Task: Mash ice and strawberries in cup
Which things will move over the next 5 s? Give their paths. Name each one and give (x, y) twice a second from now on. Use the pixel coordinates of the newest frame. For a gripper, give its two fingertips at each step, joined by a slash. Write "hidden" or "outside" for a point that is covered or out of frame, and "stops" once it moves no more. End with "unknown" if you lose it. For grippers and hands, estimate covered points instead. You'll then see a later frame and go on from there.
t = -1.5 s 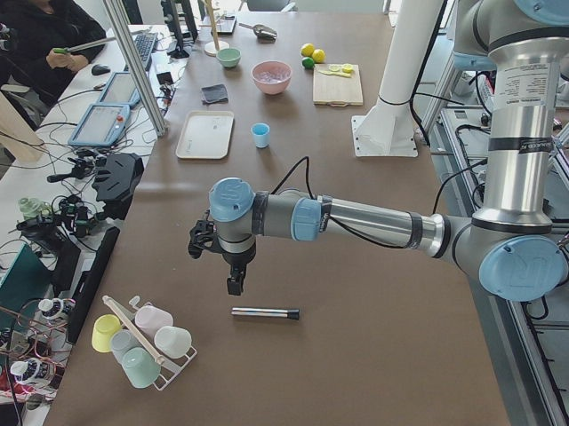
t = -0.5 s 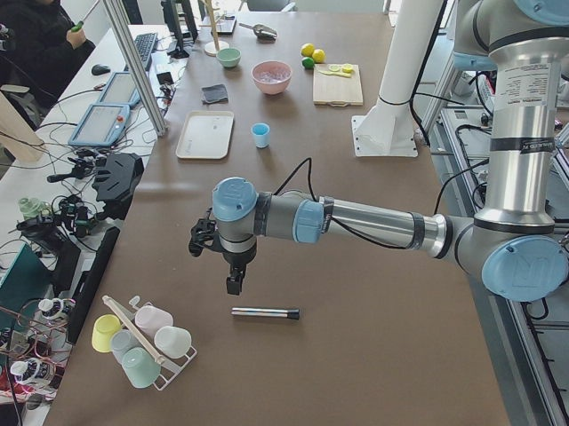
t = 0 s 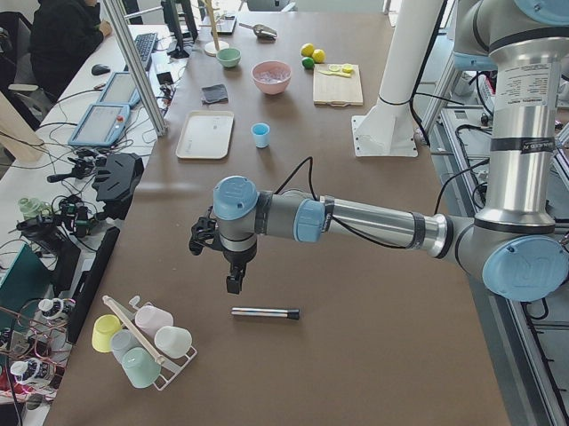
robot's right gripper: (277, 5)/outside (273, 26)/(270, 19) (274, 51)/(272, 43) (279, 67)/(277, 57) (282, 73)/(279, 63) (284, 76)/(282, 67) (285, 76)/(284, 68) (287, 77)/(285, 70) (287, 77)/(286, 72) (286, 76)/(286, 72) (282, 71)/(281, 68)

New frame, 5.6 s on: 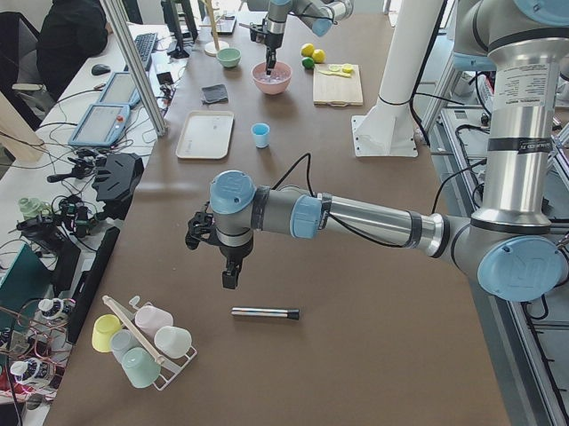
robot's right gripper: (267, 75)/(267, 72) (258, 104)/(258, 101) (257, 122)/(257, 119) (258, 123)/(259, 117) (264, 103)/(264, 93) (267, 77)/(265, 68) (269, 74)/(268, 64) (268, 74)/(267, 64) (267, 78)/(266, 68) stops

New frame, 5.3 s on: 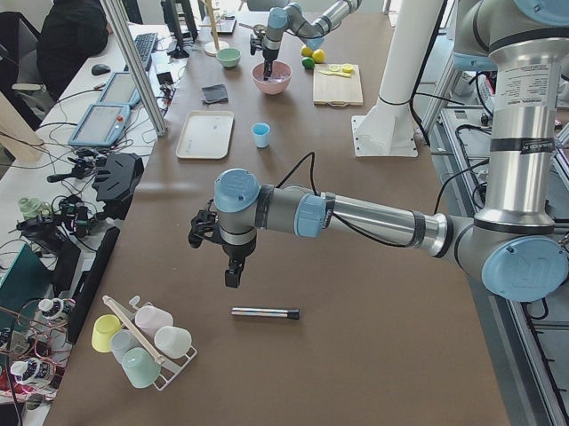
robot's right gripper: (265, 80)/(264, 74) (264, 78)/(264, 75) (261, 73)/(260, 70) (254, 93)/(254, 90) (258, 120)/(259, 117) (260, 125)/(260, 121) (259, 125)/(260, 121) (262, 121)/(262, 109) (267, 90)/(266, 79) (273, 75)/(270, 63) (274, 74)/(272, 63)

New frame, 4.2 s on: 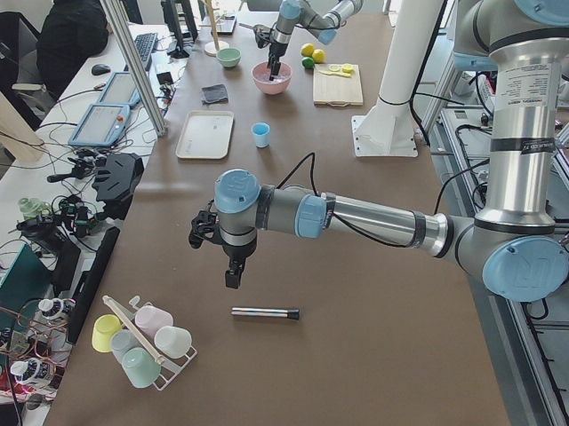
robot's right gripper: (270, 81)/(268, 70) (274, 74)/(272, 62) (272, 75)/(270, 66) (265, 77)/(265, 68) (263, 81)/(264, 71) (264, 81)/(265, 75) (265, 78)/(265, 77) (265, 72)/(265, 72) (266, 77)/(267, 72) (270, 78)/(273, 69) (279, 76)/(282, 66)

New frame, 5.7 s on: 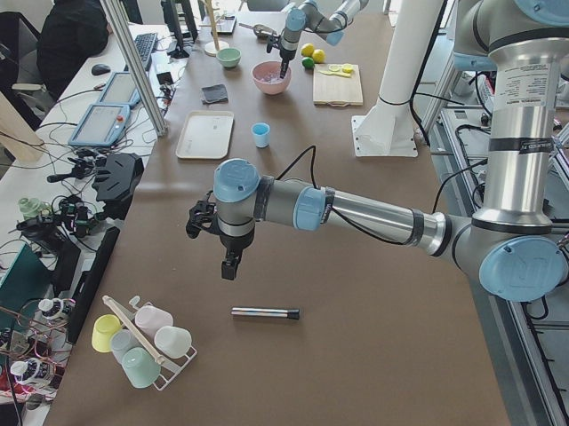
robot's left gripper: (232, 275)/(243, 246) (232, 274)/(242, 245) (231, 274)/(242, 245) (231, 274)/(242, 244) (233, 277)/(243, 247) (235, 279)/(245, 249) (235, 280)/(245, 250) (234, 278)/(244, 248) (225, 268)/(236, 239) (216, 260)/(229, 231) (217, 253)/(228, 224)
robot's right gripper: (281, 78)/(282, 72) (280, 77)/(281, 73) (272, 75)/(273, 71) (258, 102)/(259, 98) (259, 124)/(261, 121) (259, 126)/(261, 122) (254, 119)/(257, 111) (247, 80)/(248, 72) (245, 28)/(243, 21) outside (267, 2)/outside

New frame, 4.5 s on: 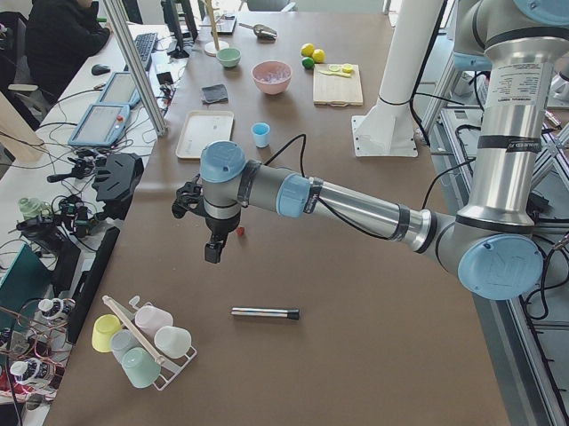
red strawberry: (240, 231) (240, 231) (240, 231) (240, 231) (240, 231) (240, 231) (240, 231) (240, 231) (239, 227) (234, 197) (230, 174)
robot's left gripper: (217, 260)/(230, 232) (217, 253)/(228, 225) (231, 241)/(242, 216) (245, 235)/(254, 211) (255, 235)/(264, 213) (241, 232)/(252, 213) (233, 235)/(244, 217) (234, 240)/(244, 223) (237, 233)/(241, 227) (232, 213)/(236, 207) (235, 162)/(237, 156)
robot's right gripper: outside (267, 1)/outside (276, 4)/outside (281, 4)/outside (282, 4)/outside (283, 3)/outside stops

